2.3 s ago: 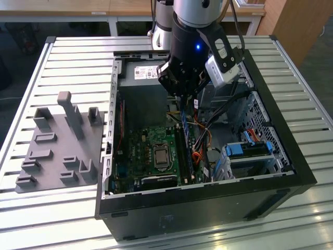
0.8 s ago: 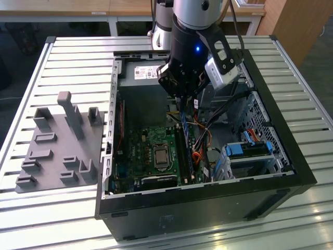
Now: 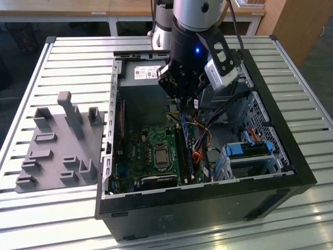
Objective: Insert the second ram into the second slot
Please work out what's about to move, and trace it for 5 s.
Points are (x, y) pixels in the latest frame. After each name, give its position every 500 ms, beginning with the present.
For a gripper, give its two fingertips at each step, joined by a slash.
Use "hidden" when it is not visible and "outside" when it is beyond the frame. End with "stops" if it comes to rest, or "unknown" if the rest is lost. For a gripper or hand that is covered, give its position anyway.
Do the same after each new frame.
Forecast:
blue RAM stick: (183, 115) (183, 115) (183, 116) (183, 117) (183, 118) (183, 118) (183, 119) (183, 120) stops
black robot gripper: (181, 113)/(185, 113) (181, 113)/(185, 113) (181, 113)/(185, 113) (181, 114)/(185, 114) (181, 115)/(185, 115) (181, 116)/(185, 116) (181, 116)/(185, 116) (181, 117)/(185, 117) stops

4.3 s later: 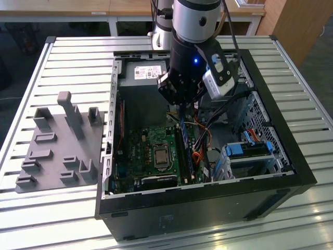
blue RAM stick: (182, 121) (182, 121) (182, 122) (182, 123) (182, 124) (182, 125) (182, 126) (181, 127) (181, 128) (181, 130) (181, 131)
black robot gripper: (180, 118)/(184, 118) (180, 119)/(184, 119) (180, 120)/(184, 120) (180, 121)/(184, 121) (180, 122)/(184, 122) (180, 123)/(184, 123) (180, 123)/(184, 123) (179, 124)/(184, 124) (179, 126)/(183, 126) (179, 127)/(183, 127) (179, 129)/(183, 129)

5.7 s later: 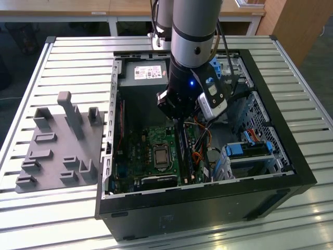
blue RAM stick: (181, 133) (180, 135) (180, 136) (180, 136) (180, 138) (180, 139) (181, 141) (182, 143) stops
black robot gripper: (178, 131)/(183, 131) (178, 132)/(182, 132) (178, 133)/(182, 133) (178, 134)/(182, 134) (178, 135)/(182, 135) (178, 137)/(182, 137) (179, 138)/(183, 138) (180, 140)/(183, 140) stops

